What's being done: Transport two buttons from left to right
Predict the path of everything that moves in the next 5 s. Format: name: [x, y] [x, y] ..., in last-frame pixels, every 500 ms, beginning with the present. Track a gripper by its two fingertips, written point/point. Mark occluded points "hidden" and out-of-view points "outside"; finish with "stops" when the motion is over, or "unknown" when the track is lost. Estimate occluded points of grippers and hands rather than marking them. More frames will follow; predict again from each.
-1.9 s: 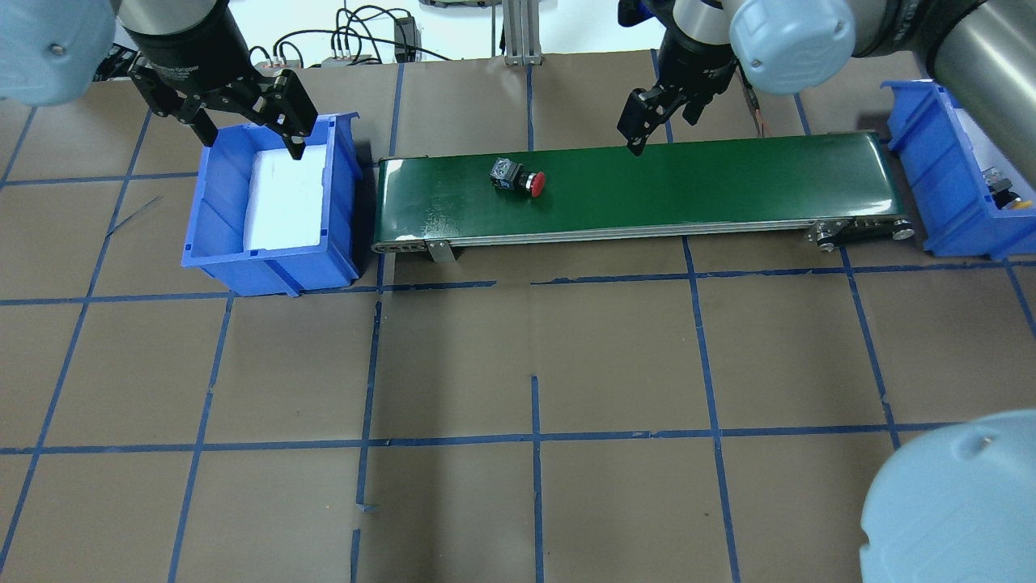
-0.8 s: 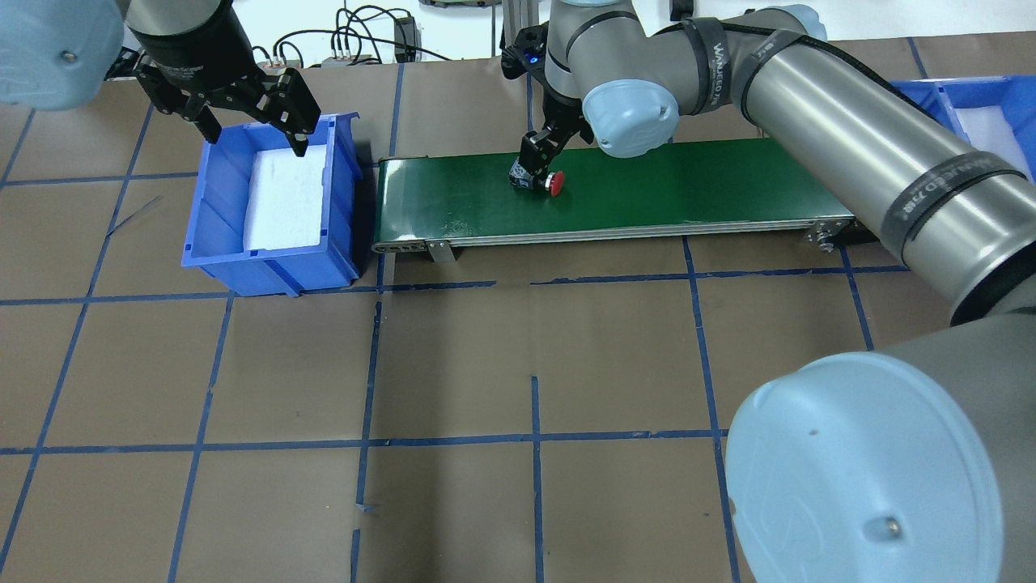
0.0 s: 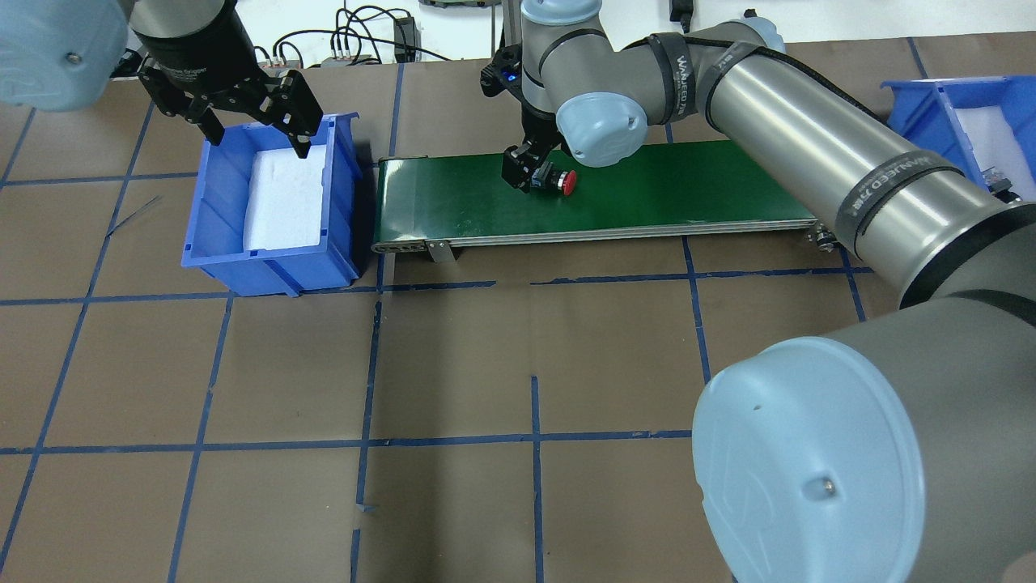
red push button with black body: [549, 178] [557, 178] [567, 176] [576, 175] [592, 167] [642, 143] [779, 113] [913, 112] [1012, 125] [1026, 123] [1009, 124]
robot's right gripper: [526, 189]/[566, 156] [529, 190]/[569, 157] [531, 182]/[570, 149] [545, 184]/[578, 155] [571, 176]/[587, 160] [611, 151]/[627, 135] [741, 107]/[762, 92] [915, 114]/[938, 103] [1006, 130]/[1032, 121] [1006, 117]/[1031, 109] [985, 112]/[1008, 105]

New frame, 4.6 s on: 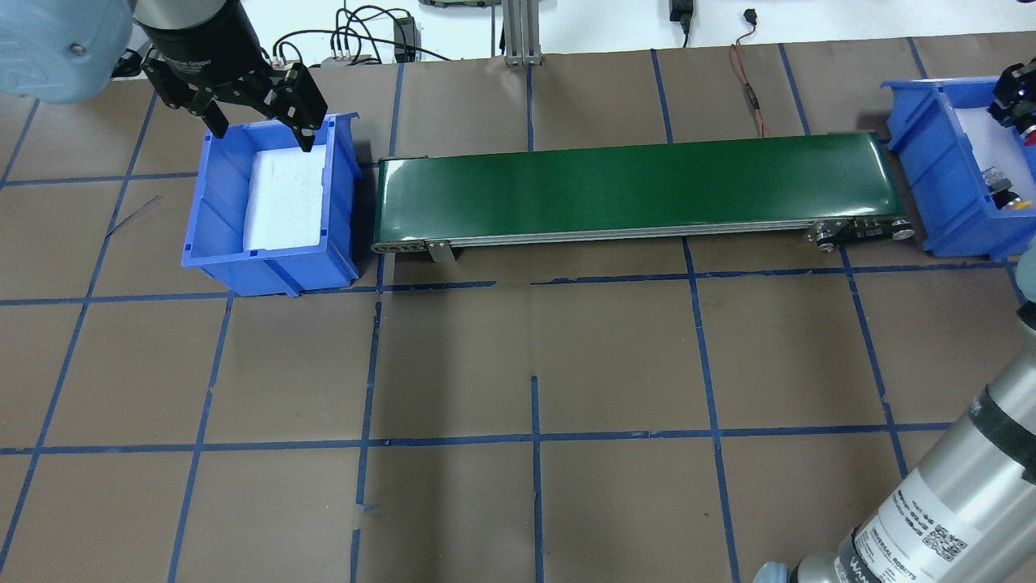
red push button with black body: [1023, 121] [1003, 125] [988, 130] [982, 133] stops
robot's right gripper: [1000, 114]/[1025, 106] [978, 114]/[1001, 106] [965, 120]/[987, 113] [962, 125]/[984, 118] [959, 127]/[983, 119] [960, 125]/[987, 116] [983, 99]/[1012, 90] [961, 49]/[991, 37] [842, 25]/[876, 16] [722, 54]/[781, 47] [715, 116]/[792, 108]

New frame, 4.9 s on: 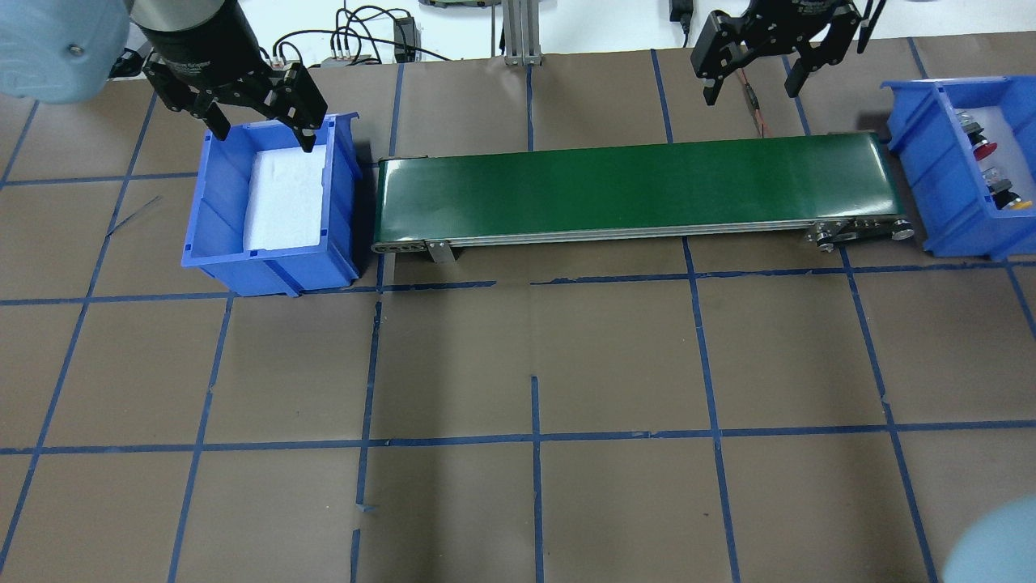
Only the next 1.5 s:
robot's right gripper: [712, 105]/[788, 98] [733, 170]/[818, 163] [743, 192]/[832, 184] [743, 177]/[832, 168]

